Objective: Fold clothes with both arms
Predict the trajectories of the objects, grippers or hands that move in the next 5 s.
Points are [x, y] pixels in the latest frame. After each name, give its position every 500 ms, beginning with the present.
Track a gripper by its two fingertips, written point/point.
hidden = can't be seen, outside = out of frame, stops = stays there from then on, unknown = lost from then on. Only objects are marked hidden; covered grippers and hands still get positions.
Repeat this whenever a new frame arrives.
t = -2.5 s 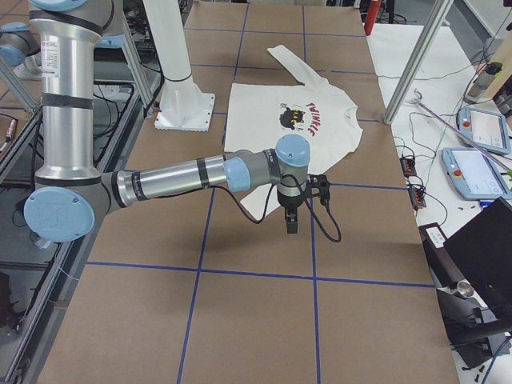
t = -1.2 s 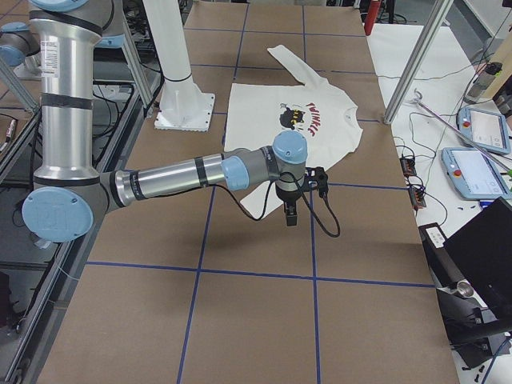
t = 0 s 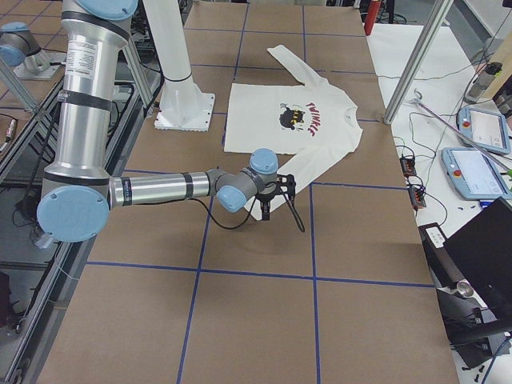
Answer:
white long-sleeved shirt: [293, 125] [293, 125] [293, 125] [293, 125] [293, 125] [293, 122] [294, 118] [294, 116] stops
robot's left gripper: outside outside outside outside outside outside outside outside [291, 2]/[285, 7] [287, 26]/[284, 33] [281, 38]/[280, 45]
robot's right gripper: [265, 196]/[266, 217] [263, 204]/[263, 223] [261, 207]/[260, 223] [259, 210]/[259, 222] [258, 212]/[258, 212] [279, 156]/[279, 156] [295, 94]/[295, 95] [293, 69]/[293, 70] [293, 62]/[290, 72] [306, 73]/[298, 89] [311, 102]/[303, 121]

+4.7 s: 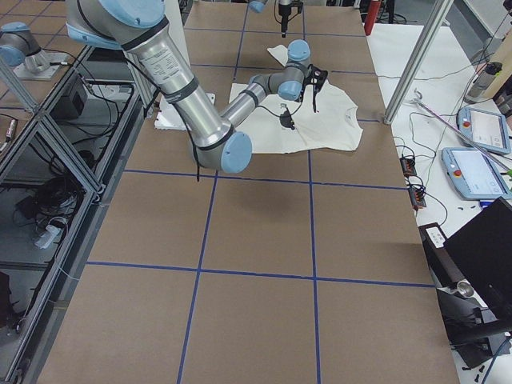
robot's left gripper: [285, 32]/[283, 39] [281, 39]/[279, 45] [282, 41]/[280, 47] [282, 42]/[281, 48] [281, 44]/[280, 50] [281, 48]/[280, 48] [283, 46]/[283, 46] [292, 62]/[292, 62] [291, 108]/[291, 108] [288, 128]/[289, 130] [296, 112]/[298, 115]
robot's right gripper: [308, 85]/[300, 101] [311, 105]/[303, 124] [310, 105]/[302, 124] [310, 106]/[301, 125] [309, 106]/[301, 125] [310, 106]/[302, 125] [309, 107]/[300, 127] [310, 128]/[304, 149] [309, 135]/[303, 157] [306, 137]/[300, 159] [295, 135]/[289, 156]

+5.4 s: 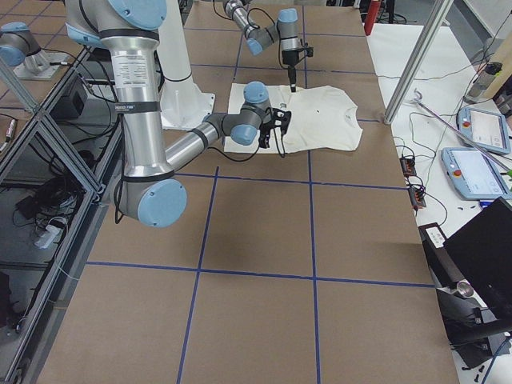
robot's left gripper: [292, 90]/[293, 93] [288, 77]/[288, 79] [287, 77]/[287, 79] [287, 77]/[287, 80] [286, 77]/[287, 80] [286, 77]/[287, 80] [271, 78]/[275, 82] [248, 79]/[253, 85] [237, 81]/[242, 88] [234, 82]/[238, 88] [233, 84]/[236, 87]
robot's right gripper: [274, 129]/[268, 147] [248, 127]/[241, 142] [237, 135]/[231, 147] [233, 142]/[228, 153] [230, 145]/[225, 153] [226, 149]/[226, 149] [227, 146]/[227, 146] stops

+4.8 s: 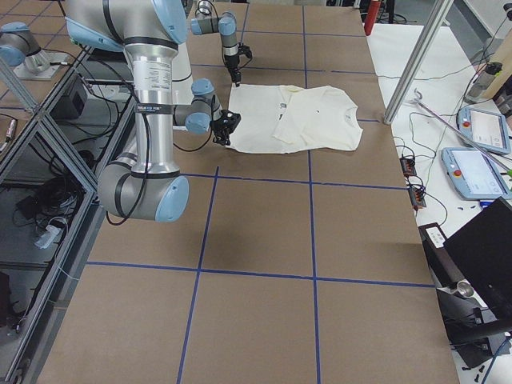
white long-sleeved shirt: [291, 118] [291, 118] [291, 117] [294, 116] [299, 116] [306, 116] [312, 117] [316, 117] [316, 117] [316, 117] [312, 119]
robot's left gripper: [234, 82]/[237, 87] [232, 85]/[233, 87] [230, 82]/[230, 82] [228, 71]/[228, 71] [266, 72]/[266, 72] [305, 73]/[305, 73] [323, 75]/[323, 75] [326, 73]/[327, 75] [320, 66]/[323, 69] [316, 66]/[318, 69] [315, 66]/[318, 69]
robot's right gripper: [229, 145]/[229, 145] [229, 145]/[229, 145] [227, 142]/[227, 142] [222, 131]/[222, 131] [264, 124]/[264, 124] [309, 135]/[309, 135] [331, 145]/[331, 145] [333, 138]/[331, 142] [307, 127]/[299, 140] [292, 134]/[281, 145] [289, 140]/[279, 148]

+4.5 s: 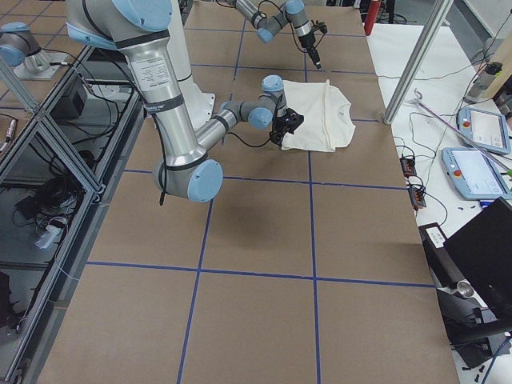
white long-sleeved shirt: [316, 117] [312, 119] [308, 121] [303, 122] [265, 133] [247, 138] [247, 138] [247, 138] [248, 137] [262, 132] [276, 127]
robot's left gripper: [315, 66]/[318, 69] [315, 66]/[318, 69] [315, 66]/[318, 69] [315, 66]/[318, 70] [303, 71]/[306, 73] [276, 76]/[283, 78] [258, 90]/[265, 94] [257, 97]/[262, 101] [258, 100]/[260, 101] [268, 93]/[269, 93] [304, 87]/[304, 87]
robot's right gripper: [292, 134]/[280, 146] [288, 140]/[279, 148] [283, 144]/[283, 145] [261, 136]/[261, 136] [206, 126]/[206, 126] [202, 121]/[197, 126] [252, 115]/[239, 129] [266, 118]/[252, 133] [267, 122]/[253, 135] [267, 122]/[253, 136] [269, 117]/[255, 131]

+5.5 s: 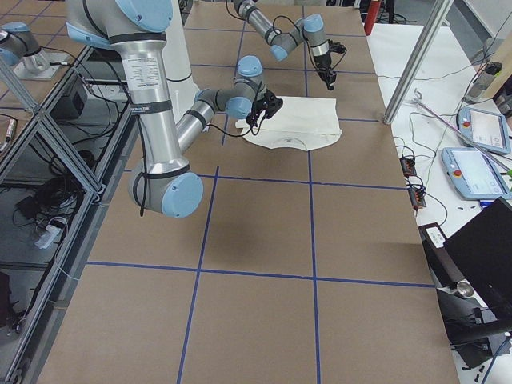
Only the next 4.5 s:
robot's left gripper: [329, 90]/[330, 91] [304, 68]/[309, 68] [299, 63]/[303, 64] stops
robot's right gripper: [270, 112]/[256, 126] [263, 113]/[253, 127] [251, 116]/[248, 128] [248, 120]/[249, 130] [246, 126]/[249, 136] [243, 137]/[247, 146] [243, 126]/[240, 137] [249, 123]/[237, 134] [248, 128]/[237, 137] [244, 132]/[241, 135]

